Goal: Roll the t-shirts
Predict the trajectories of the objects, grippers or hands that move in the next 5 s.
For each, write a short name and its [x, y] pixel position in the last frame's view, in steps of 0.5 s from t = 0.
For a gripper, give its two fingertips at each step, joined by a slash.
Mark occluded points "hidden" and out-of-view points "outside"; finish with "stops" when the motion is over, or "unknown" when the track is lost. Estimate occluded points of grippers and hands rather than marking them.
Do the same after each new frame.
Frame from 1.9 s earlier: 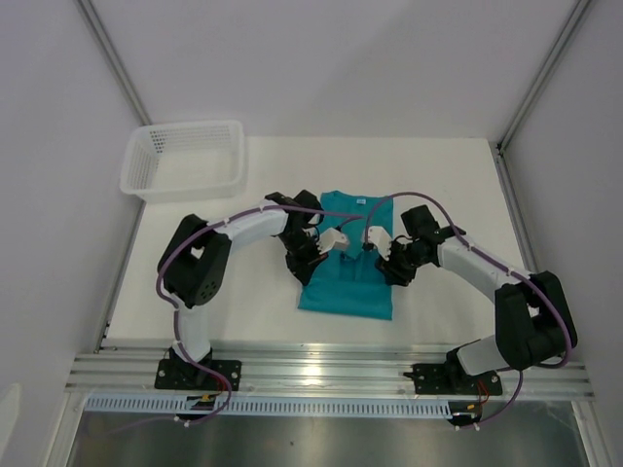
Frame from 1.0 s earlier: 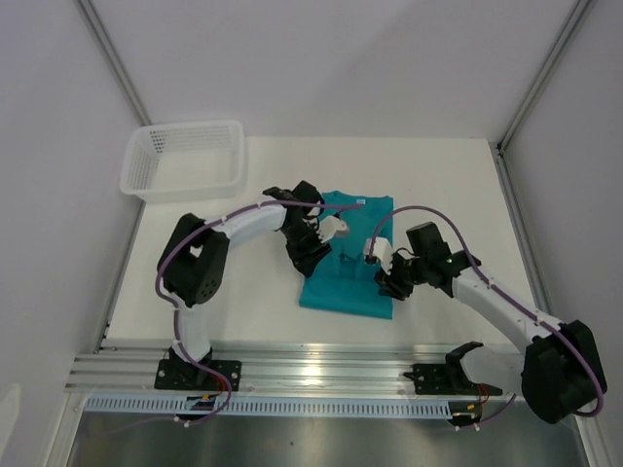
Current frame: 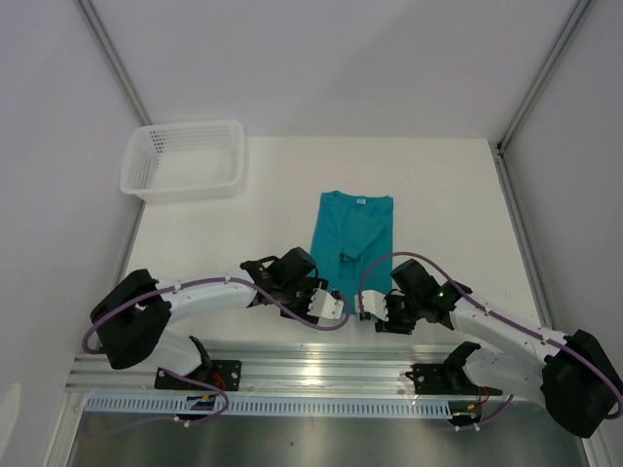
teal t-shirt: [351, 256] [351, 256] [350, 257] [349, 258] [345, 275] stops
robot's left gripper: [311, 294]/[306, 314] [310, 296]/[307, 310] [309, 301]/[309, 301] [307, 304]/[307, 304] [299, 318]/[299, 318] [300, 306]/[300, 306] [301, 294]/[301, 296] [300, 278]/[302, 285] [298, 258]/[300, 263] [312, 287]/[314, 291] [310, 276]/[313, 287]
robot's right gripper: [386, 329]/[385, 315] [384, 323]/[383, 308] [383, 318]/[383, 309] [383, 314]/[383, 314] [383, 334]/[383, 334] [378, 317]/[378, 317] [378, 301]/[378, 301] [382, 290]/[385, 282] [383, 270]/[384, 269] [367, 296]/[367, 296] [366, 293]/[370, 283]

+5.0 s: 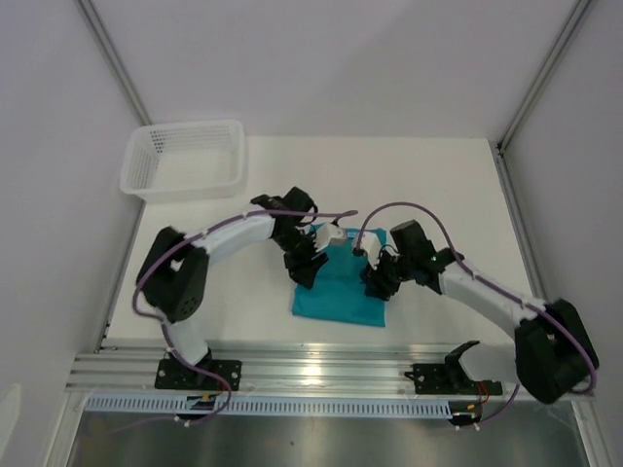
teal t-shirt: [343, 276] [343, 276] [343, 276] [343, 280] [341, 288] [337, 297] [337, 292] [337, 287] stops
robot's left gripper: [308, 275]/[311, 288] [298, 302]/[294, 323] [299, 304]/[297, 313] [298, 308]/[298, 308] [295, 317]/[295, 317] [298, 303]/[298, 303] [300, 288]/[300, 288] [298, 283]/[298, 284] [297, 281]/[298, 282] [297, 278]/[298, 280] [288, 264]/[292, 267]
robot's right gripper: [365, 294]/[370, 281] [377, 330]/[377, 307] [378, 327]/[378, 312] [376, 319]/[376, 319] [376, 333]/[376, 333] [376, 317]/[376, 317] [375, 296]/[375, 296] [377, 285]/[380, 278] [382, 264]/[385, 259] [350, 281]/[351, 280] [352, 274]/[353, 273]

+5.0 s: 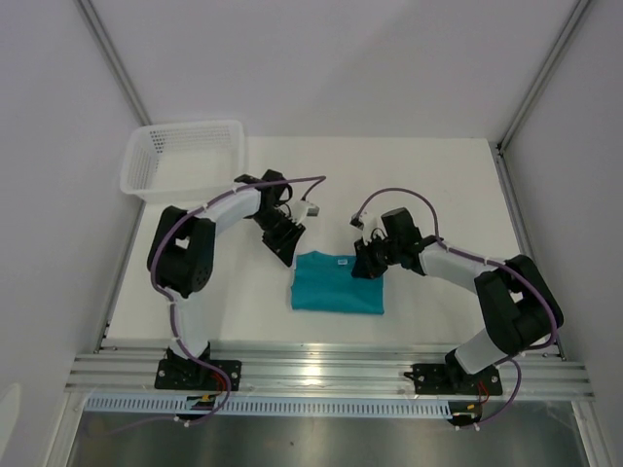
teal t-shirt: [338, 283] [338, 283] [338, 283] [337, 282] [337, 281] [336, 280] [335, 295] [332, 309] [329, 305] [328, 293] [327, 292]
robot's left gripper: [287, 261]/[291, 265] [307, 273]/[310, 282] [299, 306]/[295, 329] [298, 293]/[296, 316] [298, 297]/[296, 309] [296, 302]/[296, 302] [293, 304]/[293, 304] [288, 316]/[288, 316] [290, 302]/[290, 302] [291, 287]/[291, 287] [290, 288]/[290, 288]
robot's right gripper: [353, 274]/[353, 273] [360, 268]/[364, 263] [379, 318]/[380, 300] [377, 323]/[376, 305] [375, 319]/[375, 303] [370, 307]/[371, 305] [369, 308]/[369, 308] [371, 327]/[371, 327] [366, 306]/[366, 306] [367, 299]/[374, 275] [356, 300]/[363, 272]

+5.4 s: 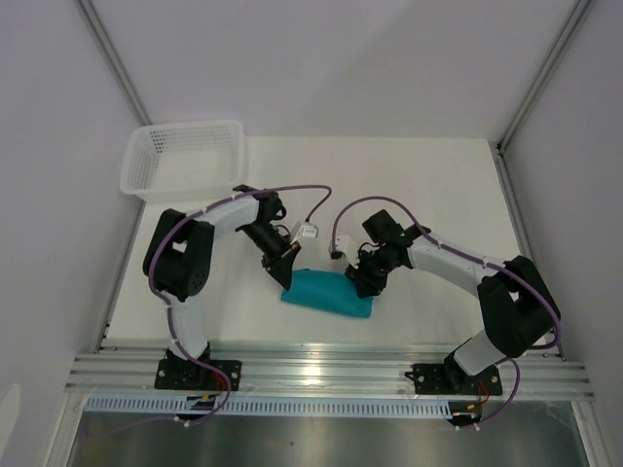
robot's left gripper: [290, 288]/[290, 288] [283, 298]/[283, 298] [286, 290]/[287, 291] [279, 278]/[284, 280] [280, 267]/[286, 271] [283, 230]/[287, 242] [278, 268]/[287, 271] [288, 267]/[288, 267] [278, 262]/[282, 267] [279, 271]/[281, 283] [284, 270]/[288, 281]
robot's right gripper: [359, 296]/[361, 289] [356, 310]/[356, 310] [357, 302]/[357, 300] [361, 290]/[367, 278] [368, 255]/[384, 231] [388, 186]/[410, 184] [361, 292]/[377, 299] [368, 285]/[368, 285] [364, 272]/[365, 272] [360, 269]/[367, 271] [363, 273]/[372, 276]

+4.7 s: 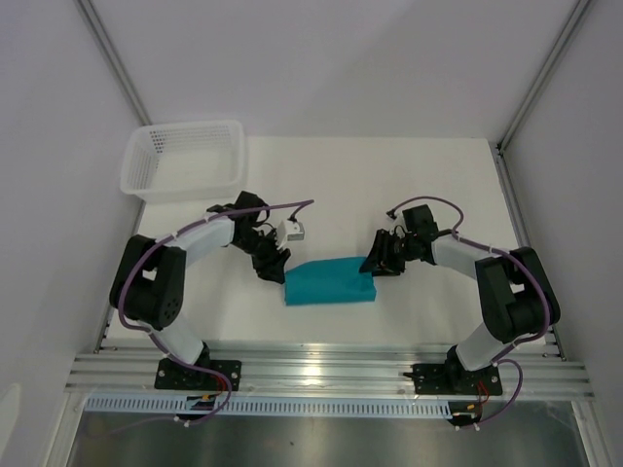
teal t-shirt: [330, 282] [332, 280] [332, 278] [330, 277] [329, 275] [329, 275] [329, 275] [329, 274] [328, 274] [327, 273] [322, 263]
robot's left gripper: [282, 270]/[284, 282] [289, 268]/[293, 279] [295, 269]/[295, 269] [292, 264]/[292, 264] [289, 264]/[289, 264] [258, 248]/[274, 257] [274, 258]/[295, 264] [280, 268]/[296, 268] [289, 271]/[300, 269] [294, 271]/[294, 271] [290, 261]/[290, 261]
robot's right gripper: [361, 270]/[369, 273] [363, 270]/[370, 273] [364, 273]/[367, 274] [366, 279]/[371, 281] [368, 279]/[371, 281] [371, 267]/[384, 272] [365, 269]/[382, 276] [363, 271]/[377, 278] [360, 273]/[369, 278] [362, 275]/[362, 275] [358, 259]/[358, 259]

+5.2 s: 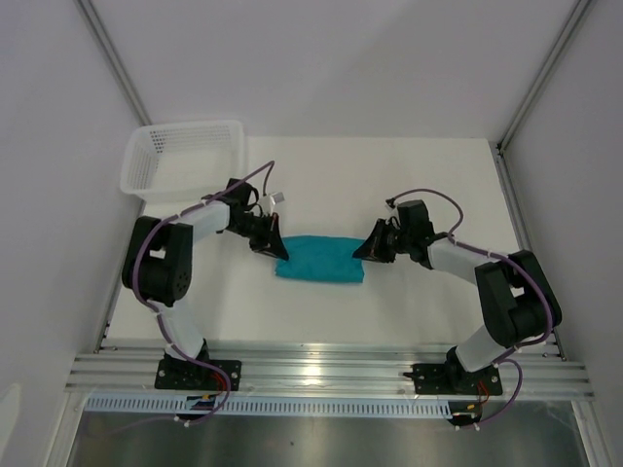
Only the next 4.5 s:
teal t-shirt: [320, 259] [302, 231] [263, 195] [224, 172] [213, 163] [212, 168] [213, 190] [206, 202] [197, 206] [197, 209]
white plastic basket: [185, 161] [185, 161] [185, 161] [185, 161] [185, 161] [185, 161] [189, 177] [193, 193] stops
robot's left gripper: [287, 258]/[287, 258] [274, 238]/[274, 238] [237, 204]/[237, 204] [204, 181]/[204, 181] [195, 159]/[195, 159] [197, 169]/[197, 169] [199, 199]/[199, 199] [189, 215]/[189, 215] [170, 209]/[170, 209] [167, 216]/[168, 216]
robot's right gripper: [355, 255]/[355, 255] [339, 226]/[339, 226] [287, 177]/[287, 177] [239, 164]/[239, 164] [229, 159]/[229, 159] [230, 173]/[230, 173] [233, 190]/[233, 190] [231, 199]/[231, 199] [223, 205]/[223, 205] [227, 207]/[227, 207]

